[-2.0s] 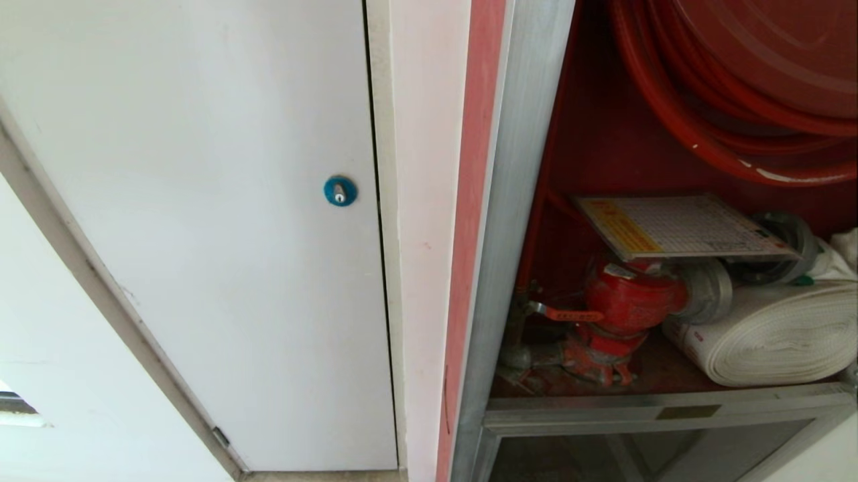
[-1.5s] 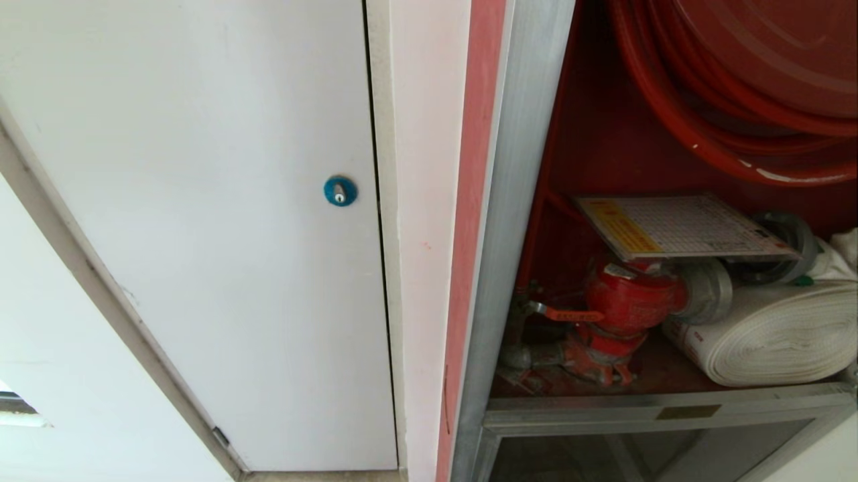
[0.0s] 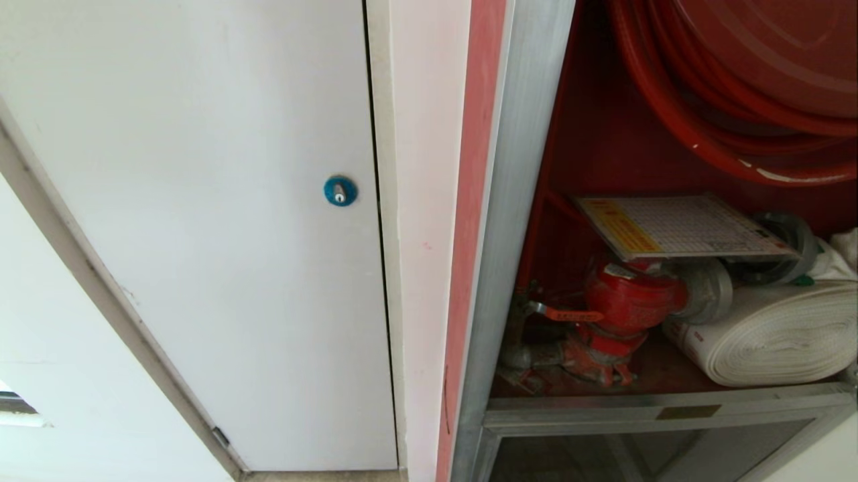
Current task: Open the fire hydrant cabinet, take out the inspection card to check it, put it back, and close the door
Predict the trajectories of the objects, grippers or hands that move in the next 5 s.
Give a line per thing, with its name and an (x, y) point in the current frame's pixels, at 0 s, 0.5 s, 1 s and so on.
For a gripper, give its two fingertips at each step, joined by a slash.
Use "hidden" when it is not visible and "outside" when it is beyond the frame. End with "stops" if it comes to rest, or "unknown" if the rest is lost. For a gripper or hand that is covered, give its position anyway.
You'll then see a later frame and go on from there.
robot's right gripper: outside (788, 264)/(787, 266) (779, 273)/(778, 275) (776, 252)/(766, 301) (768, 227)/(754, 298) (748, 216)/(736, 291) (726, 216)/(719, 289) (718, 205)/(711, 277) (715, 199)/(709, 269) (695, 200)/(694, 268) (694, 197)/(694, 264)

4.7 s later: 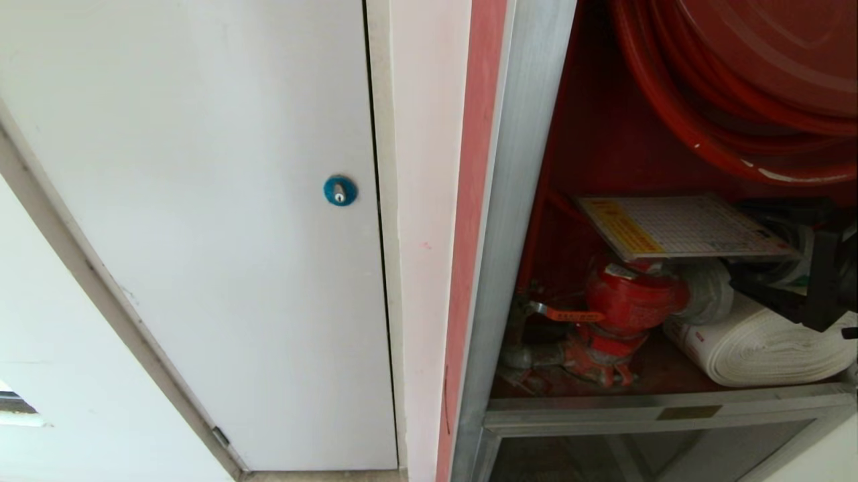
laminated inspection card: (681, 228) (680, 227) (678, 227) (678, 227) (692, 232) (706, 237) (722, 238) (740, 245) (761, 278) (788, 332) (809, 385)
robot's right gripper: (695, 198)/(694, 266) (694, 195)/(694, 262) (695, 209)/(695, 244) (693, 227)/(693, 229) (707, 217)/(707, 219) (731, 214)/(731, 216) (757, 218)/(757, 220) (784, 223)/(783, 225) (828, 240)/(827, 243) outside outside

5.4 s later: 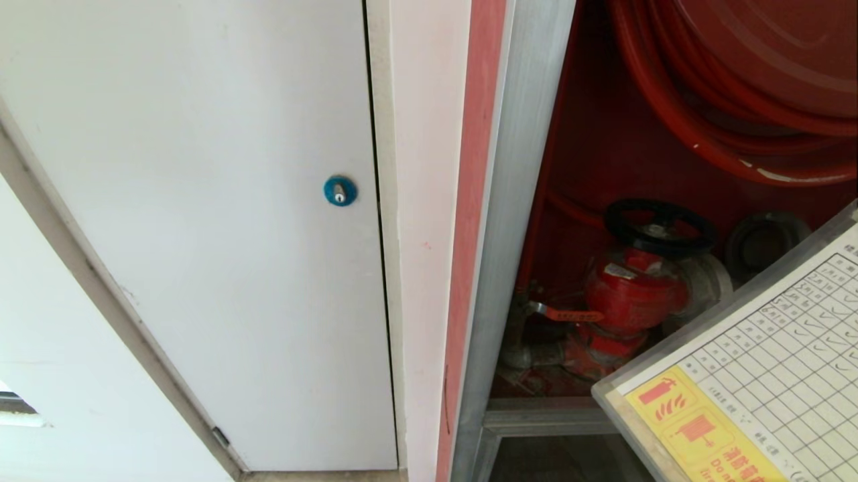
laminated inspection card: (818, 406) (804, 417) (784, 405) (768, 385) (757, 350) (745, 309) (707, 271) (671, 231) (645, 190) (618, 178) (610, 187)
robot's right gripper: outside outside outside outside (855, 320)/(853, 318) (831, 280)/(830, 278) (774, 246)/(772, 244) (705, 208)/(703, 206) (680, 167)/(678, 165) (651, 142)/(649, 140) (643, 143)/(641, 142)

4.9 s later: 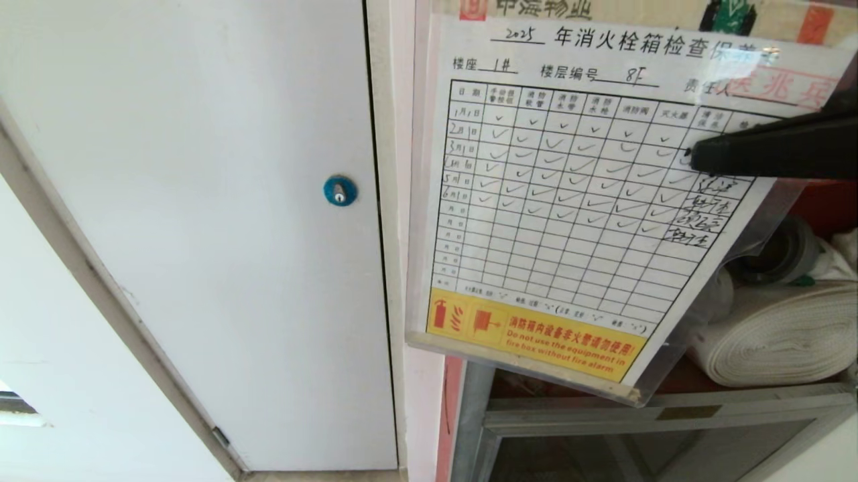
laminated inspection card: (611, 181) (601, 228) (584, 221) (578, 204) (588, 189) (611, 187) (627, 191) (658, 196) (708, 197) (747, 210) (752, 201)
robot's right gripper: (642, 142)/(640, 141) (630, 185)/(628, 183) (624, 177)/(622, 174) (615, 166)/(613, 164) (634, 156)/(632, 154) (658, 151)/(656, 149) (670, 152)/(668, 150) (685, 116)/(683, 116) (745, 125)/(743, 125) (788, 129)/(786, 130) (803, 120)/(802, 121)

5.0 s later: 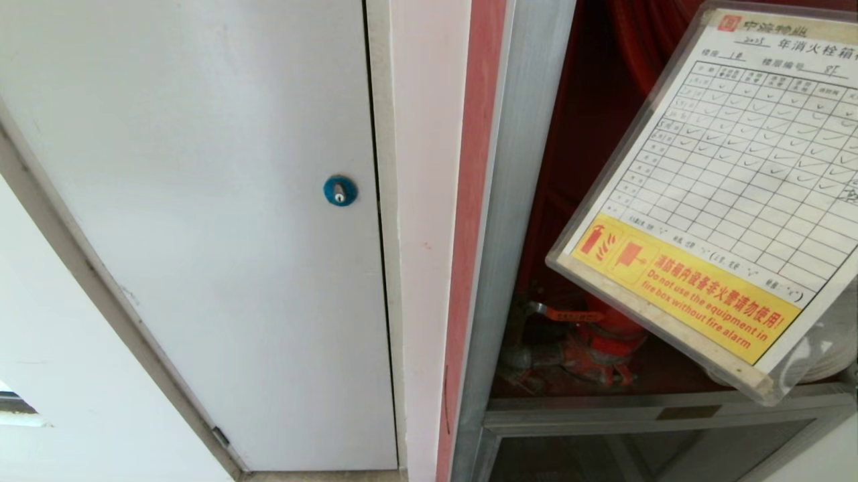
laminated inspection card: (752, 201) (756, 206) (760, 212) (780, 264) (781, 272) (775, 279) (758, 275) (733, 257) (709, 241) (700, 241) (708, 253)
robot's right gripper: (803, 120)/(802, 121) (798, 140)/(798, 142) (800, 153)/(800, 154) (843, 191)/(842, 193) (856, 197)/(855, 199) (835, 230)/(835, 233) (805, 209)/(805, 212) (757, 208)/(756, 210) (741, 220)/(741, 222) (719, 231)/(719, 232) (734, 234)/(733, 236)

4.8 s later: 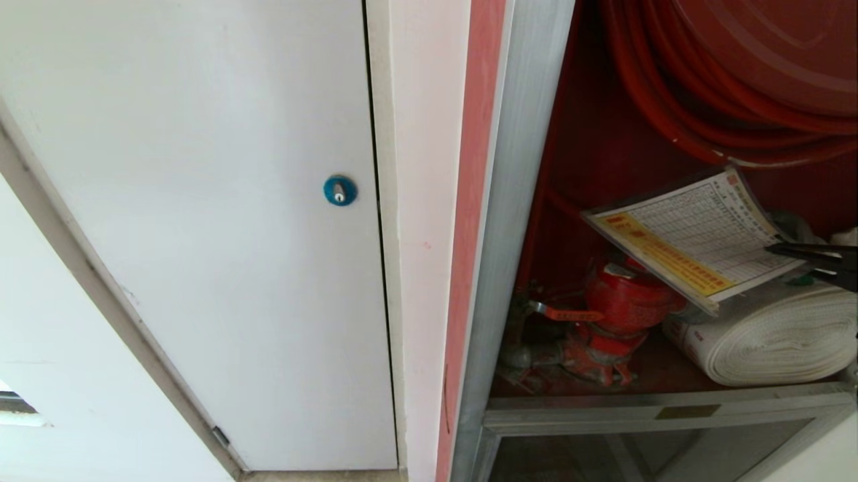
laminated inspection card: (698, 240) (722, 274) (721, 256) (707, 238) (691, 232) (670, 234) (663, 233) (668, 238) stops
robot's right gripper: (724, 238)/(723, 240) (759, 237)/(758, 239) (780, 218)/(779, 221) (746, 210)/(745, 212) (724, 212)/(724, 214) (699, 219)/(698, 221) (691, 217)/(690, 219) (694, 197)/(684, 240) (699, 191)/(684, 255) (718, 190)/(700, 270) (745, 195)/(724, 288)

